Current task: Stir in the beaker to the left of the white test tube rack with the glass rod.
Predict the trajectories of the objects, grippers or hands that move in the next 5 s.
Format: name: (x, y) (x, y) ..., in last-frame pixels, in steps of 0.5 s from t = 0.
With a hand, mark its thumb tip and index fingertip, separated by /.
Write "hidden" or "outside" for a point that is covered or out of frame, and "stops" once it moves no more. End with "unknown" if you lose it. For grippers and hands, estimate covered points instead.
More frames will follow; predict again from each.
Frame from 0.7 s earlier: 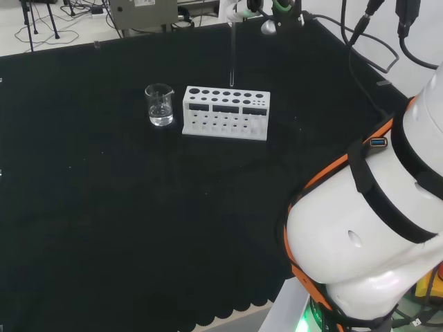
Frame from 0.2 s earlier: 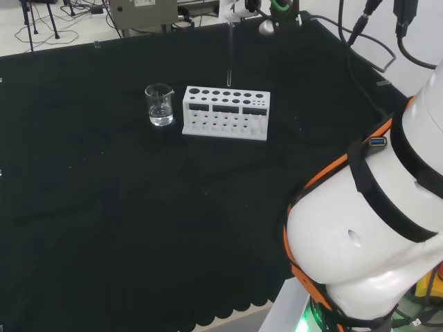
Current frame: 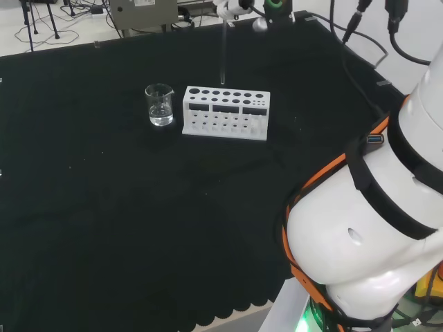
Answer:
glass rod: (224, 46) (200, 42) (179, 42) (168, 47) (162, 51) (155, 55) (155, 64) (156, 71) (161, 71) (163, 73) (158, 74)
five-fingered robot hand: (223, 15)/(221, 6) (199, 10)/(198, 3) (178, 10)/(177, 2) (167, 15)/(164, 7) (161, 20)/(157, 11) (155, 25)/(150, 15) (154, 34)/(148, 24) (155, 43)/(150, 33) (160, 43)/(155, 33) (162, 44)/(156, 35) (157, 45)/(152, 35)

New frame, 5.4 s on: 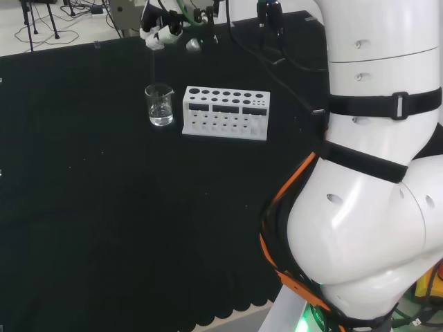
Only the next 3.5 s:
glass rod: (154, 73) (165, 71) (163, 74) (157, 76) (163, 72) (169, 70) (165, 71) (161, 73)
five-fingered robot hand: (152, 45)/(147, 35) (165, 43)/(160, 33) (162, 46)/(157, 36) (156, 48)/(151, 38) (163, 43)/(158, 33) (169, 41)/(164, 31) (164, 43)/(159, 33) (159, 44)/(154, 35)

